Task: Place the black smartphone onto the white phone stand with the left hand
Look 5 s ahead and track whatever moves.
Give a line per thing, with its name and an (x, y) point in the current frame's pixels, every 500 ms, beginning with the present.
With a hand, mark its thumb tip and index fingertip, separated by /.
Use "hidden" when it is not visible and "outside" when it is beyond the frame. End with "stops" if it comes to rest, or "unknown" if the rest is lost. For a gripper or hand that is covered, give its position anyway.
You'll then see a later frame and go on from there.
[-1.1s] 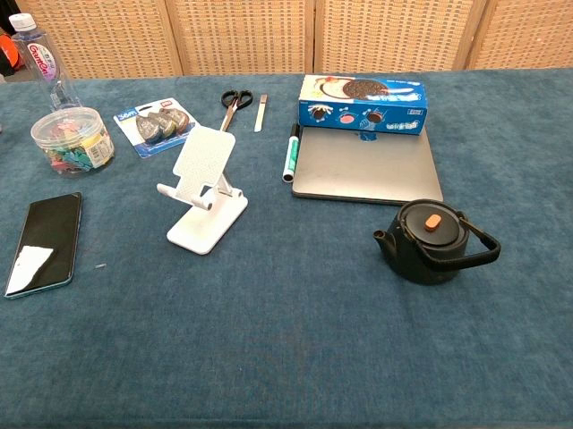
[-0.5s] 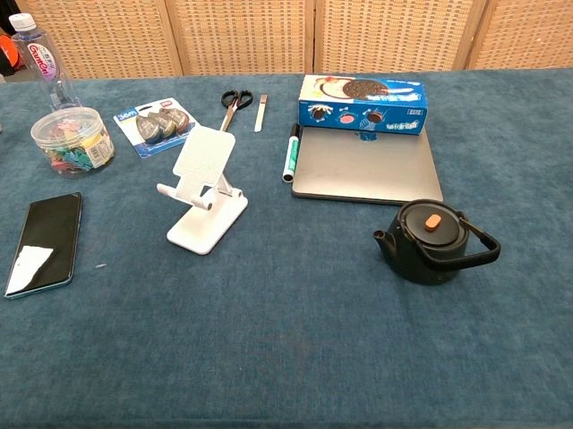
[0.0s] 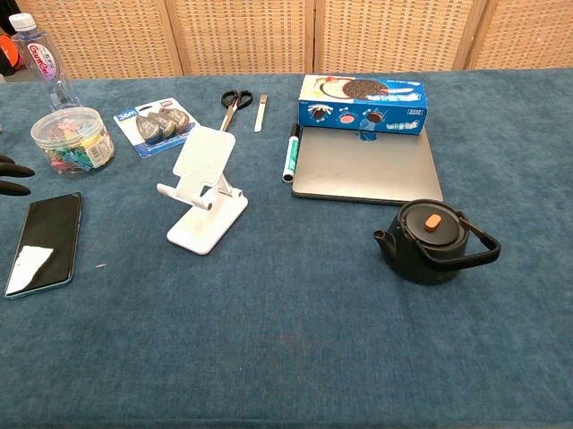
black smartphone: (47, 243) (47, 243) (47, 243) (47, 243) (43, 245) (39, 217) (72, 136) (144, 86) (193, 102) (204, 119) (203, 130)
five-fingered robot hand: (0, 246)/(30, 191) (0, 264)/(64, 209) (0, 268)/(81, 214) (0, 275)/(92, 233) (1, 273)/(83, 241) (6, 242)/(74, 213) (42, 159)/(108, 137) (112, 103)/(180, 98) (162, 118)/(228, 115) (174, 131)/(238, 132) (173, 138)/(236, 144)

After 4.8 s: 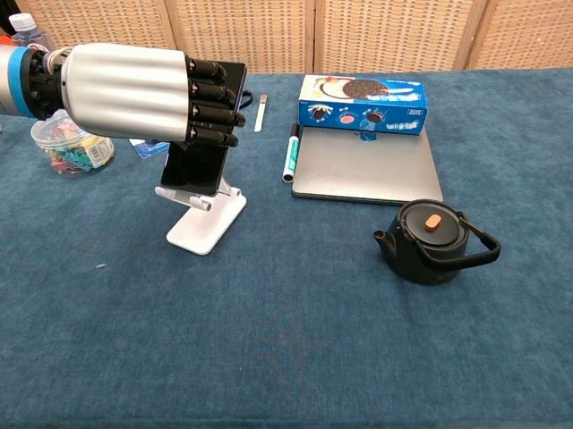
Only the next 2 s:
five-fingered robot hand: (175, 138)/(237, 142) (170, 139)/(234, 147) (161, 136)/(244, 147) (60, 121)/(142, 108) (0, 112)/(81, 85)

